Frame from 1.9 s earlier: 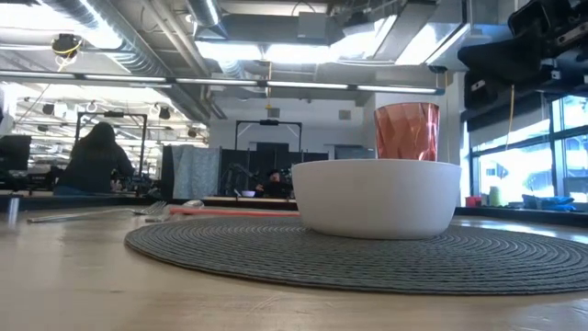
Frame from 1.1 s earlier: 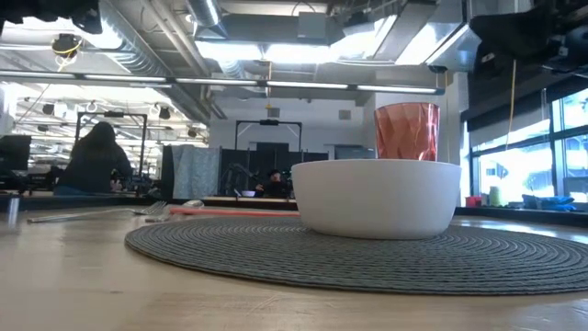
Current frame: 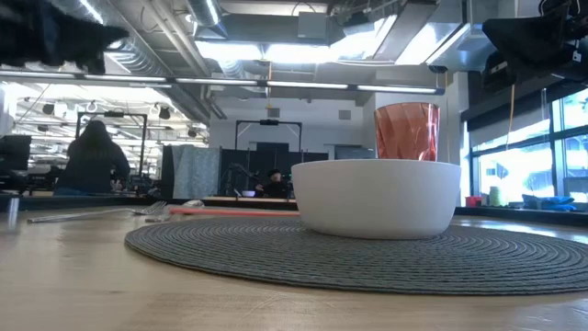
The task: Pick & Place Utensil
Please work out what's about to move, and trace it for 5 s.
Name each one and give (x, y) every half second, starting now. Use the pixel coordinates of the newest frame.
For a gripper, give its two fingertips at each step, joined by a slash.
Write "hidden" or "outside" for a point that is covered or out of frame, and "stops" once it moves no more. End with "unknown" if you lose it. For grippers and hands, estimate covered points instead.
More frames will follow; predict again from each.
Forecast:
robot's left gripper: (125, 33)/(125, 33) (146, 66)/(146, 66) (155, 64)/(155, 64) (157, 84)/(157, 84) (146, 82)/(146, 82) stops
robot's right gripper: (487, 33)/(487, 34) (487, 33)/(486, 34) (487, 33)/(486, 34) (482, 41)/(481, 41) (481, 45)/(480, 46) (484, 35)/(482, 37) (420, 9)/(420, 10) (290, 56)/(290, 57) (252, 161)/(250, 161) (221, 176)/(223, 176) (219, 187)/(222, 189)

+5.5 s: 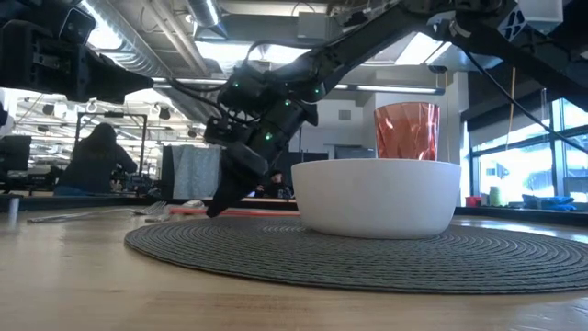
red straw: (235, 212) (243, 179) (250, 145) (324, 24) hidden (428, 15) (419, 27) (401, 58) (407, 77) (407, 100) (399, 109)
robot's right gripper: (220, 209)/(224, 209) (223, 210)/(223, 210) (201, 135)/(201, 135) outside outside outside outside outside (390, 31)/(390, 31) (392, 60)/(392, 60) (386, 76)/(386, 77)

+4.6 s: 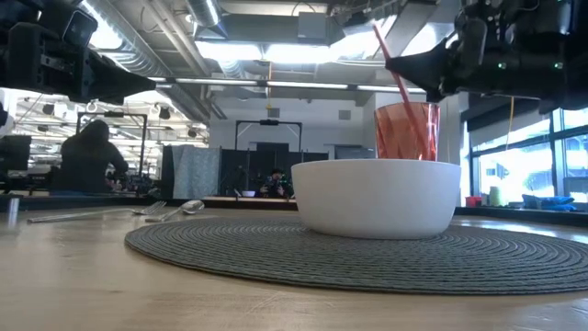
red straw: (407, 105) (397, 110) (388, 116) stops
robot's left gripper: (152, 86)/(152, 86) (153, 86)/(153, 86) (153, 86)/(153, 86) (153, 86)/(152, 86) (153, 86)/(153, 86) (153, 86)/(153, 86) (153, 86)/(153, 86) (153, 86)/(153, 86) (153, 86)/(153, 86) (160, 97)/(160, 96) (178, 120)/(178, 119)
robot's right gripper: (389, 66)/(389, 67) (386, 76)/(386, 77) (395, 41)/(394, 52) (444, 31)/(441, 37) (492, 28)/(491, 28) (476, 54)/(476, 54) (470, 64)/(470, 64) (476, 57)/(475, 57) (481, 60)/(481, 60) stops

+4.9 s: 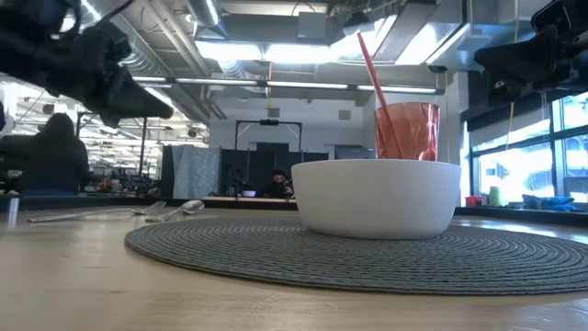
metal spoon: (176, 212) (176, 212) (176, 212) (176, 212) (175, 211) (183, 212) (205, 182) (227, 150) (279, 125) (315, 118) (317, 133)
metal fork: (100, 212) (100, 212) (100, 212) (100, 212) (100, 212) (100, 212) (81, 210) (69, 209) stops
robot's left gripper: (172, 113)/(172, 113) (202, 148)/(202, 148) (191, 197)/(194, 197) (181, 196)/(191, 197) (172, 222)/(178, 225) (173, 224)/(174, 225) (198, 196)/(198, 196) (224, 154)/(224, 154) (266, 98)/(266, 98) (310, 121)/(310, 122) (313, 126)/(313, 126)

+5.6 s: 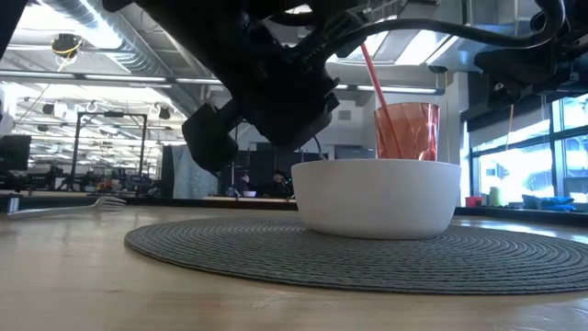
metal spoon: (320, 152) (318, 162) (317, 165) (320, 160) (336, 182) (335, 184) (345, 189) stops
robot's left gripper: (308, 126)/(308, 126) (308, 134)/(308, 134) (305, 149)/(305, 149) (307, 140)/(307, 140) (307, 146)/(305, 148) (312, 103)/(299, 116) (211, 53)/(209, 59) (168, 120)/(168, 120) (206, 73)/(206, 73) (152, 9)/(152, 9) (149, 63)/(149, 63)

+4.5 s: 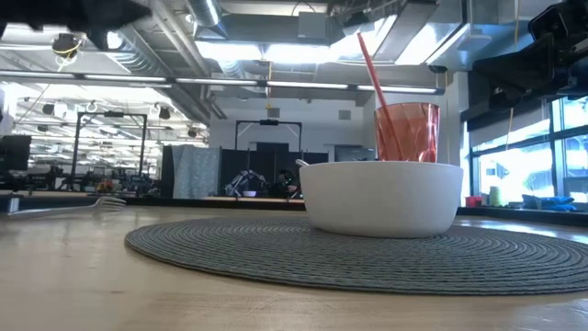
metal fork: (69, 209) (69, 209) (69, 209) (69, 209) (69, 209) (69, 209) (71, 209) (83, 203) (112, 188) (208, 142) (285, 106)
robot's left gripper: (152, 9)/(152, 9) (149, 63)/(149, 63) (161, 82)/(161, 82) (107, 143)/(108, 143) (99, 171)/(103, 175) (103, 191)/(113, 197) (82, 208)/(90, 214) (92, 219)/(93, 220) (141, 190)/(141, 190) (225, 100)/(225, 100) (321, 101)/(321, 101)

